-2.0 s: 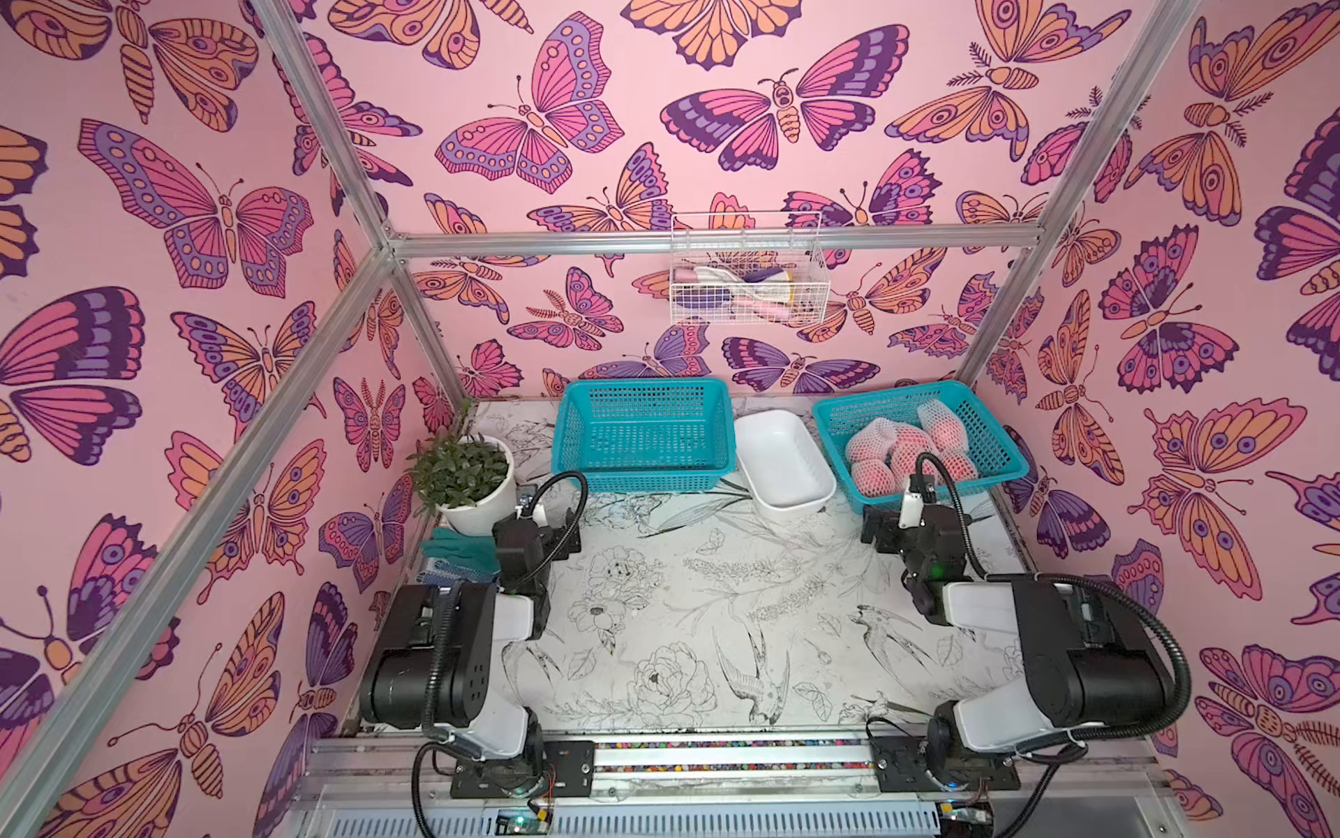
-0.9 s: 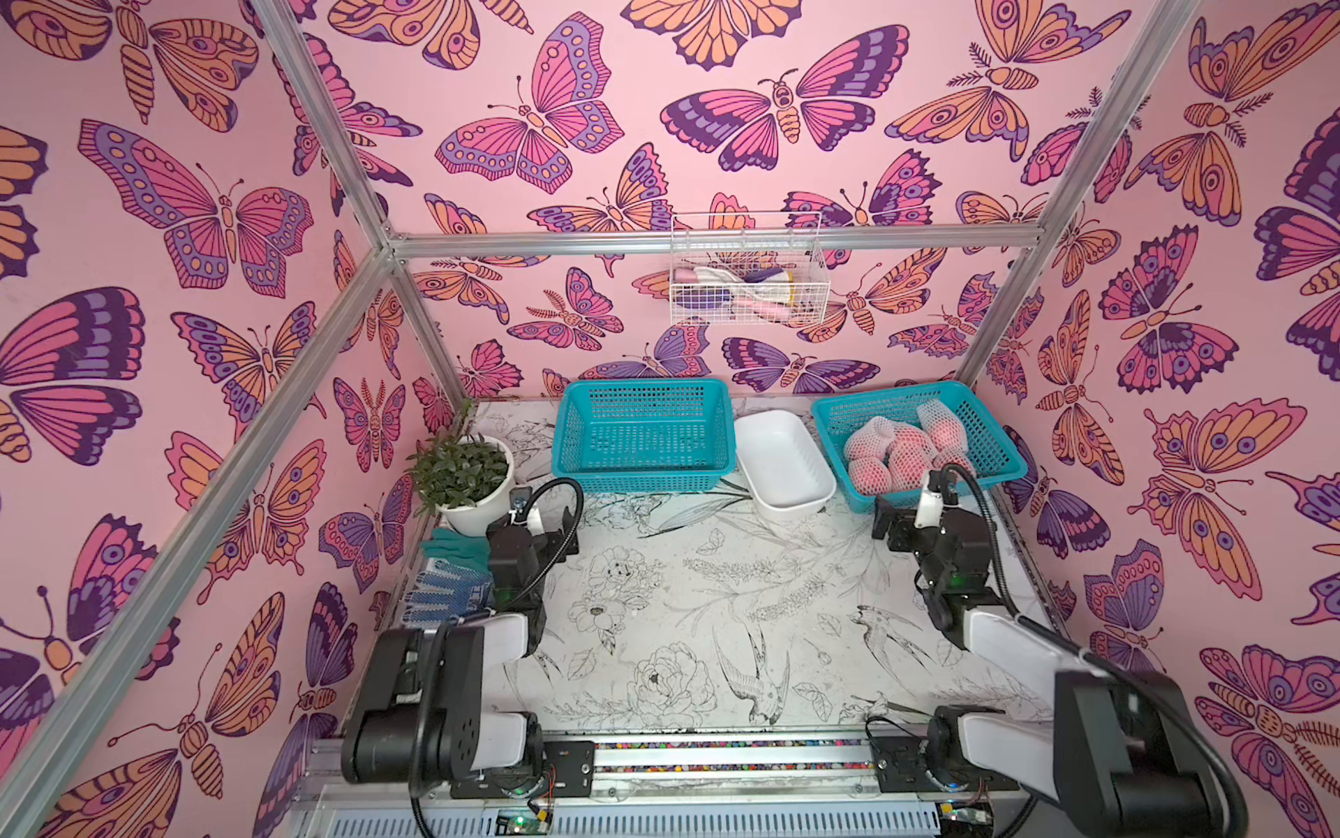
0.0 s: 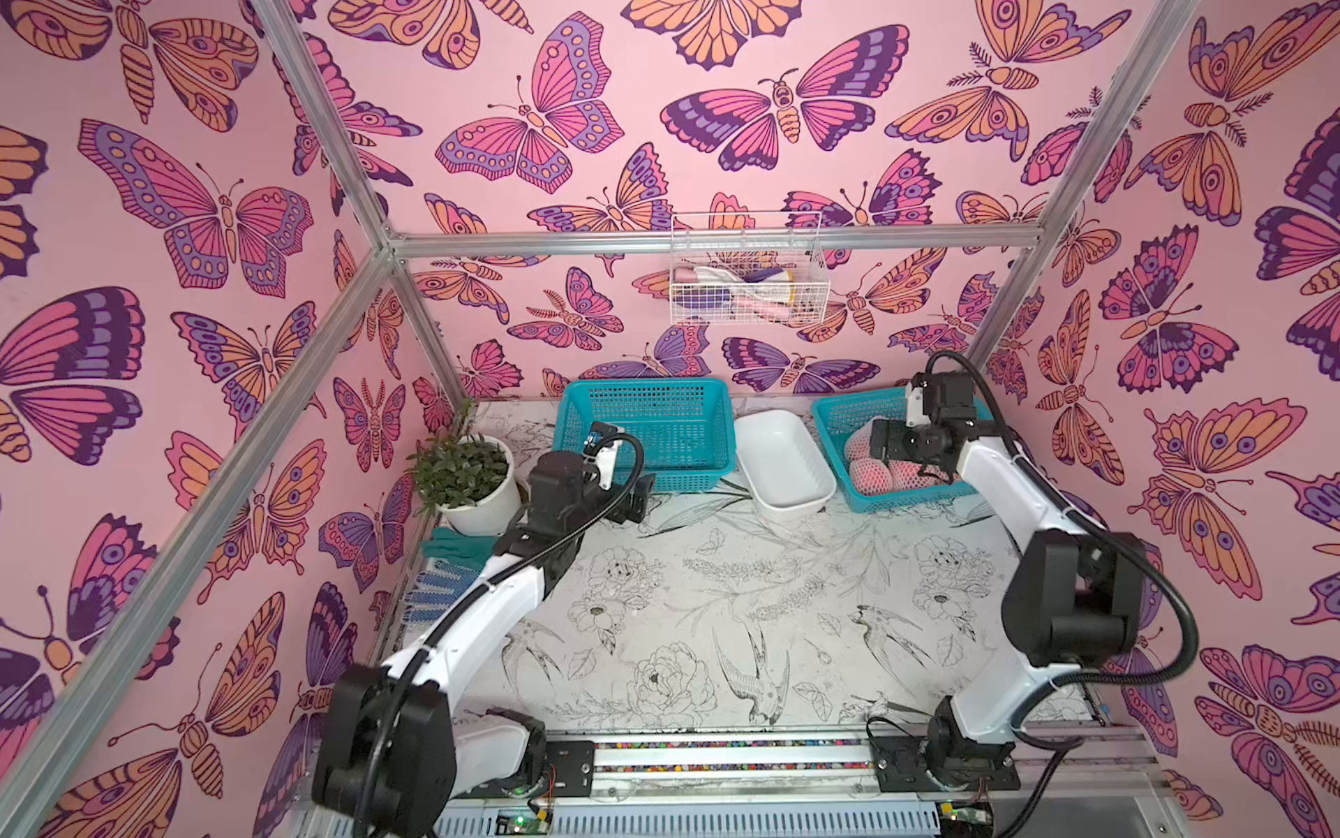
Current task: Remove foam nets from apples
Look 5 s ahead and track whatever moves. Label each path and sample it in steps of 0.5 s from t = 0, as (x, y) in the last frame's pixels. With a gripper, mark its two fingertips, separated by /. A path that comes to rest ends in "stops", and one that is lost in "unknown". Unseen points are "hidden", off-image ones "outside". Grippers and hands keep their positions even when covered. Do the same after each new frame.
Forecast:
red apple: (867, 446) (867, 446) hidden hidden hidden hidden hidden (825, 524) (786, 557) hidden hidden
white foam net: (871, 442) (871, 442) hidden hidden hidden hidden hidden (825, 522) (788, 555) hidden hidden
robot's left gripper: (601, 459)/(651, 477) (624, 450)/(670, 469) (628, 451)/(673, 471) (629, 451)/(674, 472) (630, 448)/(675, 469) (631, 446)/(676, 467) (648, 445)/(692, 470) (646, 468)/(691, 490) (644, 497)/(689, 517) (654, 515)/(696, 534) (665, 515)/(706, 535)
robot's right gripper: (875, 437)/(925, 441) (857, 433)/(902, 437) (851, 436)/(890, 440) (842, 440)/(882, 440) (847, 442)/(876, 442) (854, 430)/(884, 429) (871, 417)/(904, 415) (811, 525)/(843, 514) (766, 565)/(793, 551) (759, 578)/(784, 561) (752, 584)/(789, 557)

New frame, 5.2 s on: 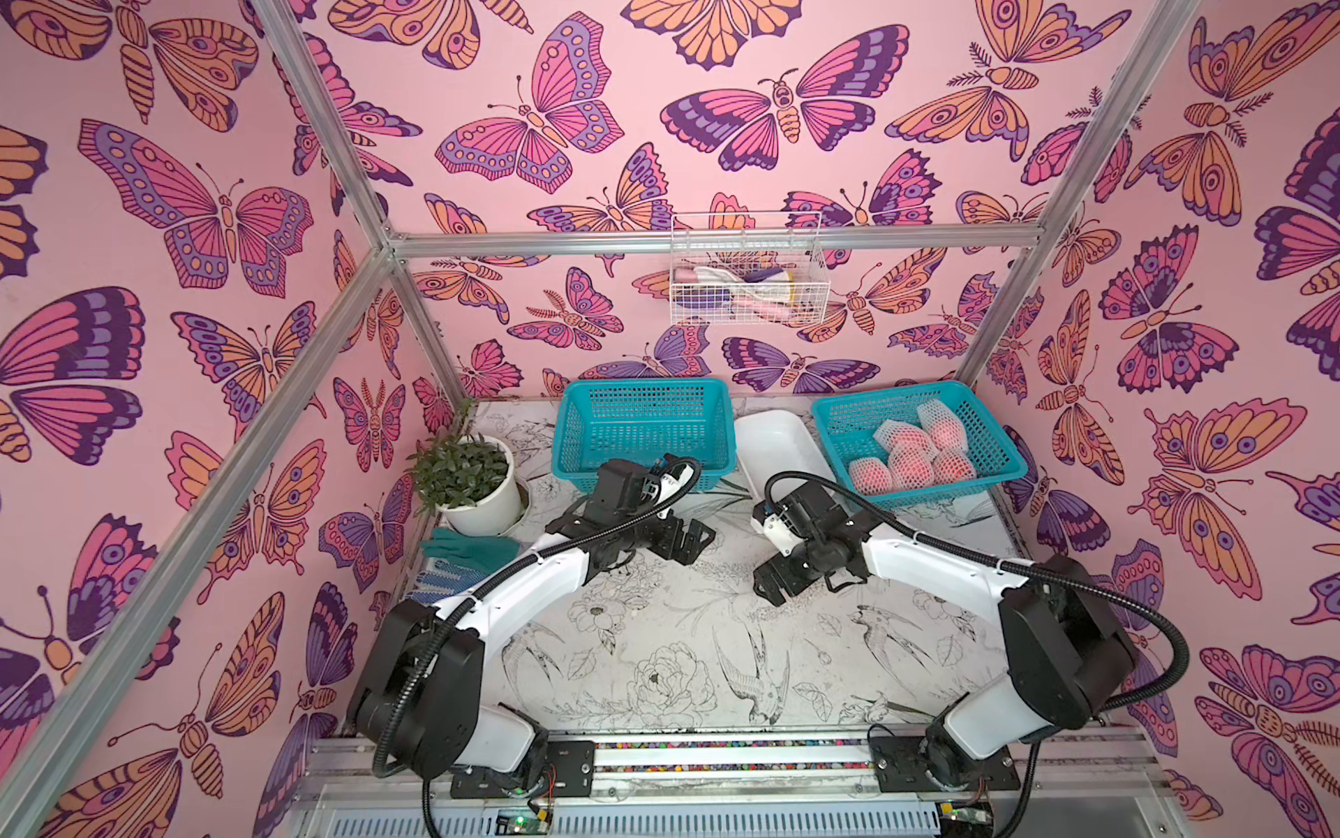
robot's left gripper: (672, 515)/(713, 535) (688, 512)/(727, 535) (702, 514)/(739, 538) (736, 517)/(768, 541) (757, 525)/(785, 545) (764, 533)/(791, 552) (769, 543)/(779, 550) (775, 545)/(776, 545) (757, 535)/(757, 535) stops
robot's right gripper: (753, 587)/(789, 560) (757, 580)/(794, 554) (763, 589)/(798, 562) (776, 591)/(814, 563) (792, 601)/(835, 580) (787, 595)/(830, 576) (784, 582)/(828, 564) (763, 570)/(801, 544) (749, 566)/(779, 536) (746, 566)/(774, 536) (748, 560)/(764, 542)

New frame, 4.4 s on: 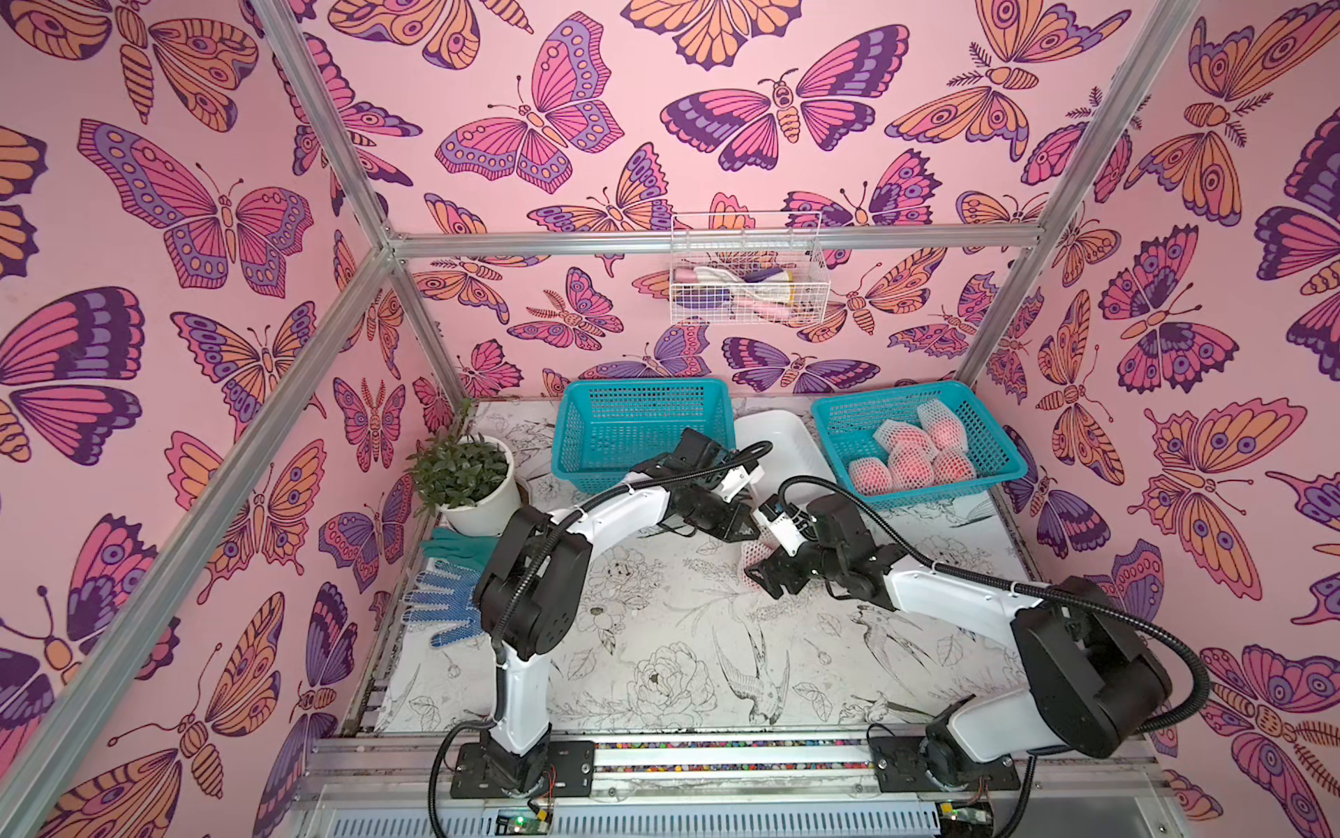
white foam net: (760, 561) (759, 561) (758, 560) (758, 556) (761, 546) (776, 513) (797, 463) (789, 459) (785, 465) stops
robot's left gripper: (758, 536)/(759, 536) (761, 538)/(762, 538) (760, 535)/(763, 536) (732, 510)/(757, 519) (697, 515)/(720, 523) (693, 524)/(718, 532) (692, 523)/(717, 532) (693, 527)/(717, 536) (695, 535)/(717, 542) (699, 537)/(723, 547) (708, 543)/(736, 561)
robot's right gripper: (745, 569)/(774, 539) (748, 562)/(768, 540) (752, 552)/(758, 544) (756, 544)/(757, 543) (759, 537)/(760, 536) (777, 501)/(778, 501) (787, 449)/(789, 449) (784, 456)/(785, 455) (770, 477)/(790, 468) (755, 463)/(795, 449) (757, 439)/(799, 425)

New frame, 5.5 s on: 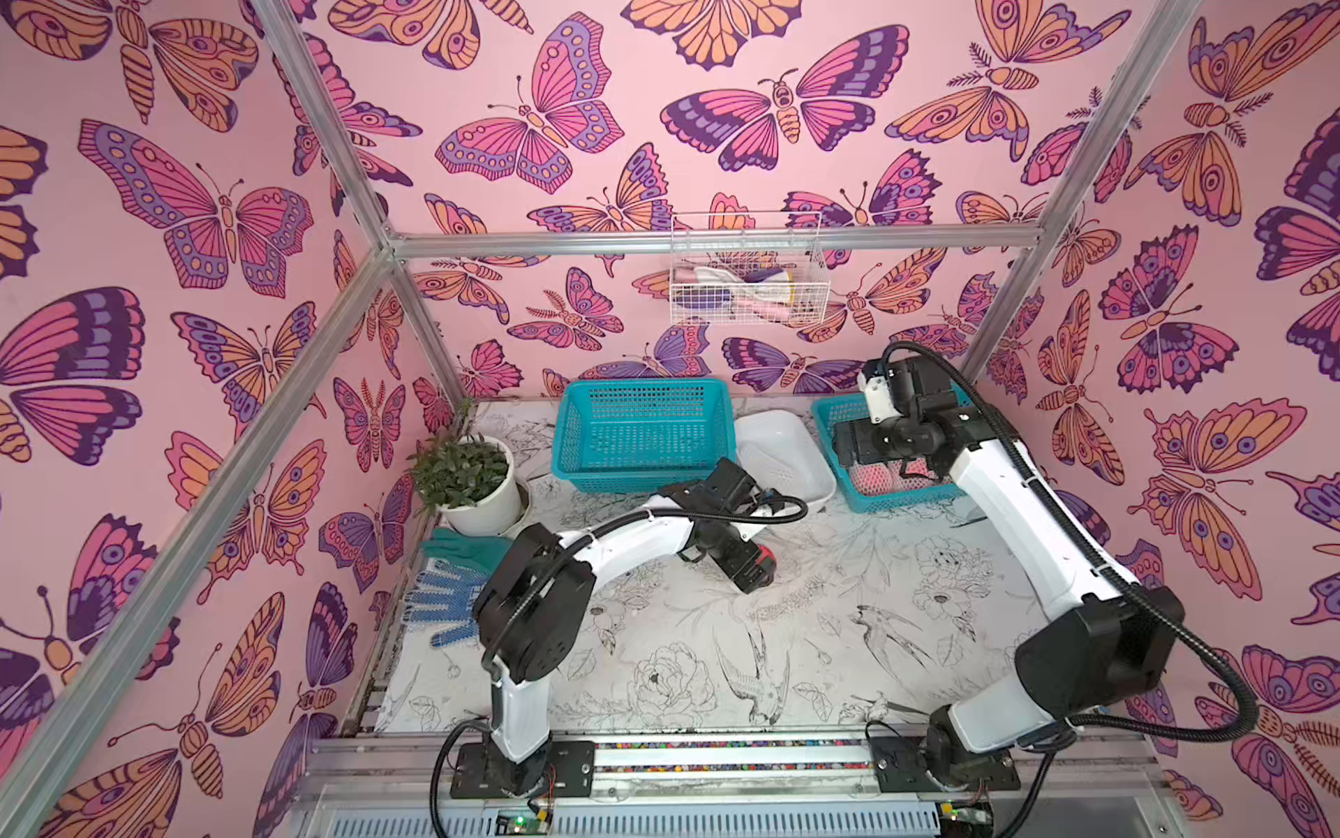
red apple: (756, 564) hidden hidden (739, 486) hidden hidden hidden (653, 455) (653, 455) hidden hidden
robot's left gripper: (736, 546)/(769, 581) (740, 552)/(768, 585) (742, 554)/(763, 579) (712, 459)/(738, 479) (648, 447)/(675, 457) (640, 459)/(666, 467) (635, 458)/(672, 470) (621, 432)/(664, 444) (622, 478)/(667, 489) (646, 475)/(689, 489) (646, 476)/(690, 490)
robot's right gripper: (834, 441)/(887, 432) (860, 466)/(914, 461) (856, 468)/(910, 464) (858, 469)/(912, 464) (856, 473)/(909, 469) (848, 475)/(899, 471) (861, 471)/(913, 469) (869, 455)/(921, 454) (858, 468)/(905, 466) (854, 481)/(897, 480) (852, 481)/(895, 479)

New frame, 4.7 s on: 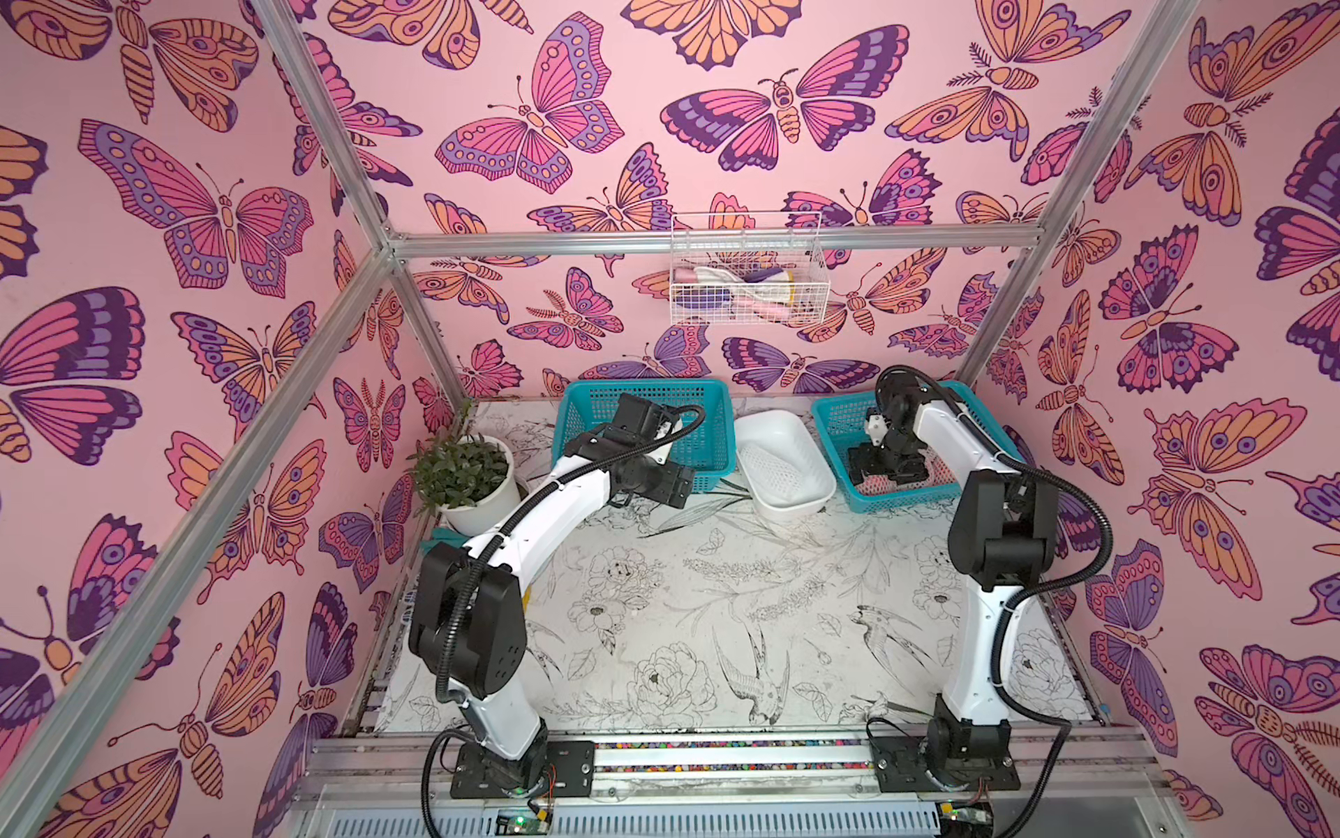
red apple: (871, 476) (871, 476) (871, 476) (871, 463) (866, 471) (841, 482) (787, 497) (758, 505) (755, 511) (751, 520) (745, 534)
white foam net: (871, 476) (871, 476) (871, 476) (871, 463) (866, 471) (841, 482) (787, 497) (758, 507) (755, 513) (751, 522) (745, 535)
robot's left gripper: (646, 475)/(690, 489) (647, 475)/(690, 490) (648, 476)/(691, 491) (654, 483)/(697, 500) (685, 486)/(725, 510) (716, 472)/(754, 492) (721, 487)/(756, 502) (709, 489)/(737, 495) (720, 499)/(739, 501) (732, 503)/(733, 503) (728, 517)/(729, 517)
robot's right gripper: (852, 480)/(896, 479) (852, 483)/(888, 480) (854, 477)/(885, 474) (858, 459)/(889, 456) (860, 454)/(892, 453) (836, 486)/(865, 481) (780, 514)/(802, 496) (752, 525)/(771, 500) (747, 531)/(766, 505) (744, 535)/(763, 508) (737, 546)/(753, 519)

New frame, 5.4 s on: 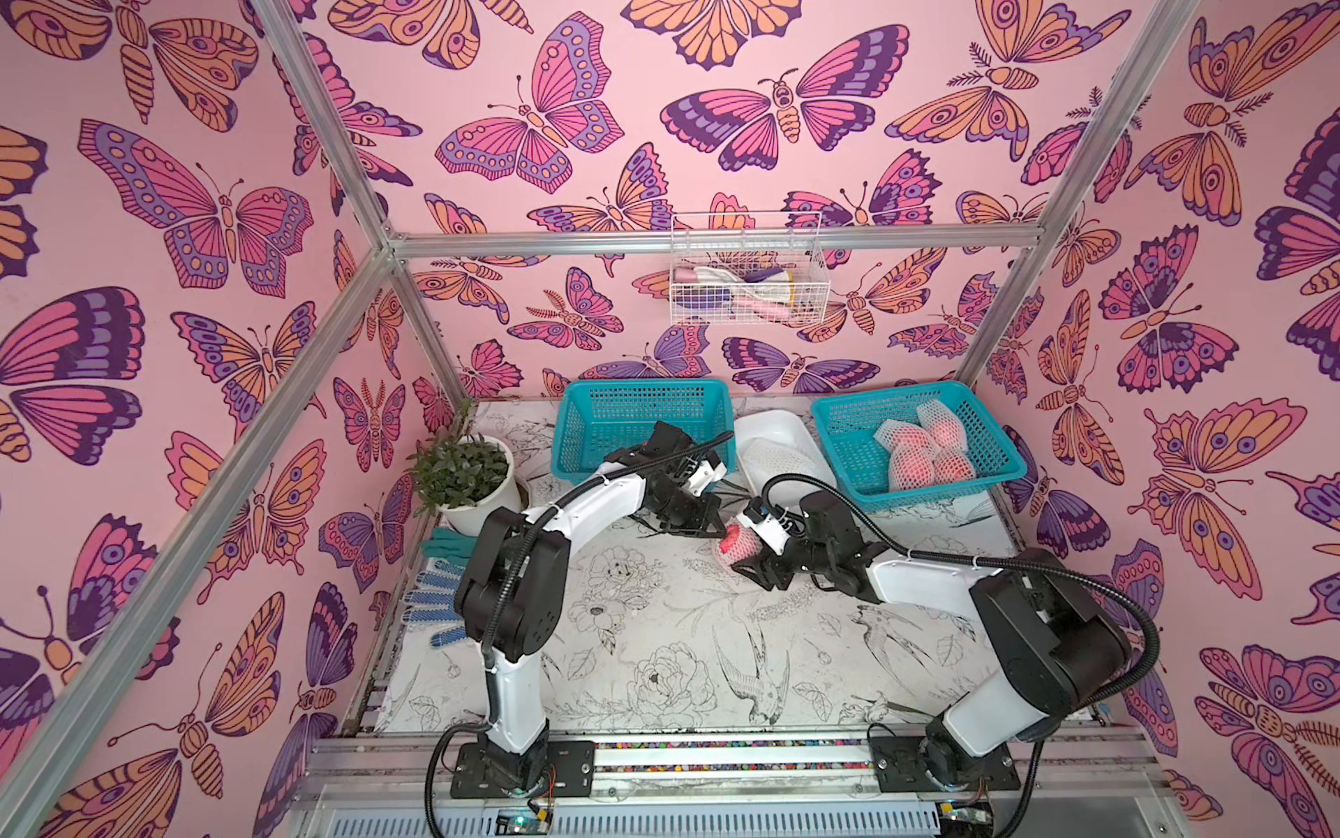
red apple: (741, 545) (743, 559) (747, 566) (750, 566) (754, 566) stops
white foam net: (741, 545) (743, 559) (747, 566) (750, 566) (754, 566) (754, 568) (754, 568) (755, 568) (758, 570) (764, 553) (779, 517)
robot's left gripper: (725, 535)/(726, 535) (726, 548)/(727, 548) (730, 556)/(731, 556) (736, 558)/(736, 558) (741, 559)/(742, 559) (742, 557)/(743, 557) (743, 554)/(744, 554) (744, 552)/(744, 552) (744, 548)/(745, 548) (737, 536)/(750, 538) (713, 481)/(745, 490)
robot's right gripper: (732, 564)/(746, 538) (732, 579)/(750, 547) (735, 584)/(757, 542) (736, 582)/(760, 542) (740, 573)/(762, 540) (742, 565)/(757, 543) (746, 559)/(752, 550) (749, 556)/(749, 555) (749, 553)/(750, 552) (753, 545)/(753, 544) (778, 504)/(779, 503)

